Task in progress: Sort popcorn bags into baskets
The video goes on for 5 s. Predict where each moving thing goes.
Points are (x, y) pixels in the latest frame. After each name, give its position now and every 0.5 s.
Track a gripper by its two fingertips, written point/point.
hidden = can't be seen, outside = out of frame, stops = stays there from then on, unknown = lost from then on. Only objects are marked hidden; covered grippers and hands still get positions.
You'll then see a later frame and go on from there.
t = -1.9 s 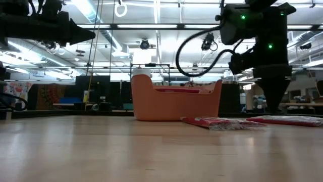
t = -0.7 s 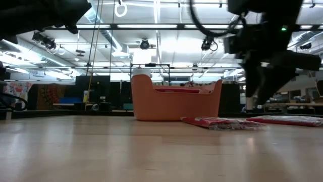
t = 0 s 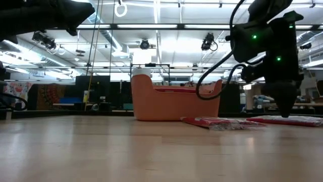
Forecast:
red popcorn bag: (288, 121) (288, 121) (288, 120) (281, 110) (269, 97) (251, 82) (221, 82) (191, 82) (175, 85) (177, 88) (177, 88)
robot's right gripper: (286, 117)/(289, 110) (293, 127)/(296, 119) (294, 127)/(294, 126) (283, 103)/(283, 103) (270, 80)/(270, 80) (256, 67)/(256, 67) (224, 53)/(224, 53) (183, 54)/(183, 53) (179, 65)/(180, 63) (186, 67)/(186, 66) (204, 95)/(205, 93)

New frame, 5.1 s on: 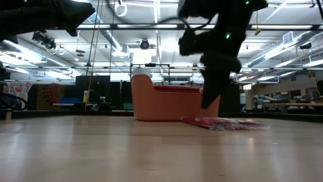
red popcorn bag: (223, 123) (223, 123) (255, 122) (255, 122) (255, 122) (257, 121) (265, 111) (266, 87) (253, 68) (222, 56) (187, 57)
robot's right gripper: (203, 105)/(204, 101) (199, 121)/(204, 115) (245, 120)/(242, 116) (241, 101)/(240, 99) (248, 120)/(248, 113) (261, 127)/(258, 122) (269, 115)/(268, 115) (271, 83)/(271, 82) (259, 61)/(259, 61) (226, 54)/(226, 53) (185, 46)/(185, 46)

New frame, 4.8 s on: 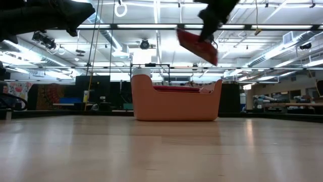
red popcorn bag: (197, 47) (173, 73) (175, 83) (176, 86) stops
robot's left gripper: (95, 9)/(93, 6) (94, 9)/(93, 6) (94, 9)/(93, 6) (94, 9)/(93, 6) (94, 7)/(92, 3) (92, 2)/outside (91, 15)/(90, 11) (89, 19)/(89, 16) (86, 25)/(86, 22) (86, 23)/(84, 20) (85, 22)/(82, 17)
robot's right gripper: (201, 41)/(201, 41) (176, 67)/(176, 67) (174, 78)/(175, 76) (178, 73)/(179, 71) (163, 87)/(165, 86) (169, 73)/(171, 72) (191, 62)/(193, 62) (207, 57)/(208, 59) (216, 57)/(217, 59) (224, 49)/(224, 52) (226, 53)/(226, 57)

